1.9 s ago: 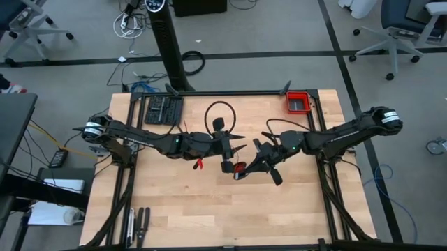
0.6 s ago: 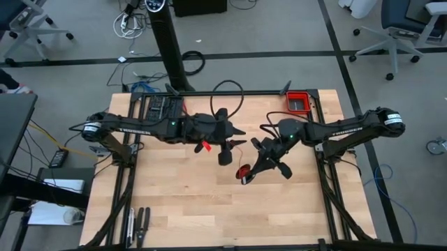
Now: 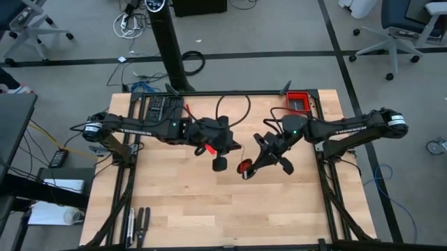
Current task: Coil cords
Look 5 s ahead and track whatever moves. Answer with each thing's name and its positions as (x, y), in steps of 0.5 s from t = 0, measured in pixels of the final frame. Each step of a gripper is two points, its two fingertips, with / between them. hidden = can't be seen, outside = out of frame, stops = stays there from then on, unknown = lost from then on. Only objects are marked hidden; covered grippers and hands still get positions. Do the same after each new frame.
spool of red wire: (247, 169) (253, 165) (256, 172) (264, 177) (270, 181) (273, 183) (266, 173) (255, 160) (245, 148) (246, 142) (249, 137)
robot's left gripper: (241, 146)/(241, 147) (231, 144)/(231, 151) (236, 133)/(236, 139) (235, 133)/(235, 134) (235, 132)/(235, 132) (239, 142)/(239, 142) (245, 151)/(245, 151) (242, 137)/(242, 137) (231, 127)/(231, 129) (216, 127)/(217, 129) (224, 134)/(225, 136)
robot's right gripper: (253, 169)/(253, 168) (260, 163)/(260, 163) (263, 169)/(263, 169) (269, 174)/(268, 174) (278, 179)/(278, 179) (282, 180)/(282, 180) (263, 168)/(262, 168) (252, 151)/(252, 151) (251, 149)/(251, 149) (254, 140)/(254, 139) (258, 138)/(258, 138)

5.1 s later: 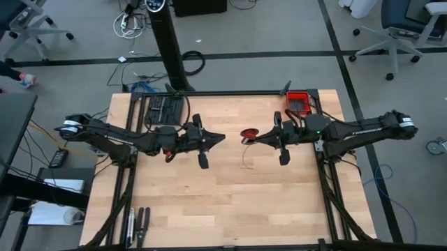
spool of red wire: (249, 137) (243, 140) (240, 141) (239, 138) (238, 135) (237, 132) stops
robot's left gripper: (225, 135)/(225, 137) (227, 136)/(227, 138) (227, 134)/(228, 139) (232, 134)/(233, 139) (233, 138)/(233, 138) (230, 130)/(230, 130) stops
robot's right gripper: (256, 139)/(256, 139) (248, 143)/(248, 143) (248, 143)/(248, 143) (246, 143)/(246, 143) (244, 146)/(244, 144) (256, 139)/(257, 134) (250, 154)/(251, 150) (248, 158)/(249, 154) (249, 156)/(250, 152) stops

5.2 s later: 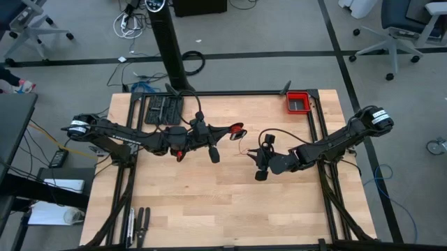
robot's right gripper: (248, 154)/(248, 151) (246, 153)/(247, 150) (246, 156)/(246, 153) (247, 156)/(247, 154) (247, 156)/(247, 153) (247, 158)/(247, 155) (247, 155)/(247, 155) (232, 160)/(232, 160) (238, 155)/(238, 155) (239, 152)/(239, 152) (249, 147)/(249, 147)

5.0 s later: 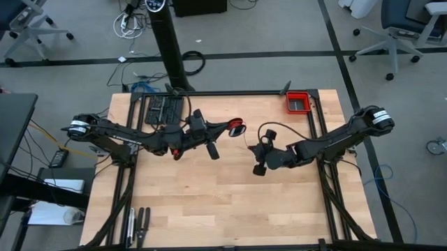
spool of red wire: (236, 127) (240, 128) (242, 127) (242, 129) (243, 132) stops
robot's left gripper: (229, 124)/(229, 124) (232, 125)/(232, 125) (235, 125)/(235, 125) (235, 127)/(235, 127) (236, 129)/(236, 129) stops
robot's right gripper: (249, 147)/(249, 147) (231, 159)/(231, 159) (223, 159)/(223, 159) (224, 156)/(224, 156) (234, 150)/(234, 150) (241, 142)/(241, 142) (258, 133)/(258, 133) (263, 130)/(263, 130) (252, 138)/(252, 138) (249, 143)/(250, 140) (253, 147)/(254, 144)

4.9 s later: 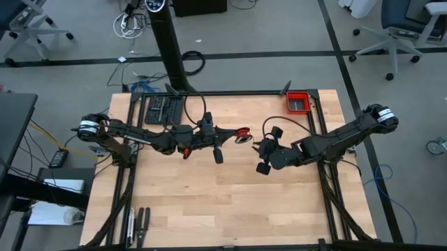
robot's right gripper: (253, 147)/(254, 144) (253, 148)/(254, 146) (252, 146)/(252, 146) (234, 145)/(234, 145) (229, 145)/(229, 145) (243, 135)/(243, 135) (250, 136)/(250, 135) (252, 136)/(252, 134) (255, 136)/(255, 135) stops

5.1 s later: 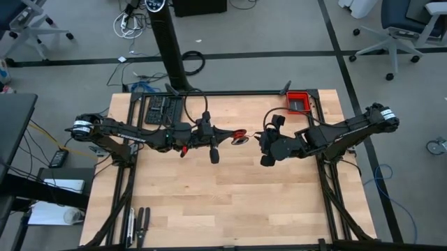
robot's right gripper: (256, 136)/(256, 133) (256, 136)/(256, 133) (256, 135)/(256, 135) (252, 136)/(252, 136) (238, 142)/(238, 140) (242, 147)/(243, 144) (243, 146)/(244, 144) (250, 151)/(251, 148) (254, 139)/(256, 137) (252, 140)/(253, 140) (243, 142)/(243, 142)

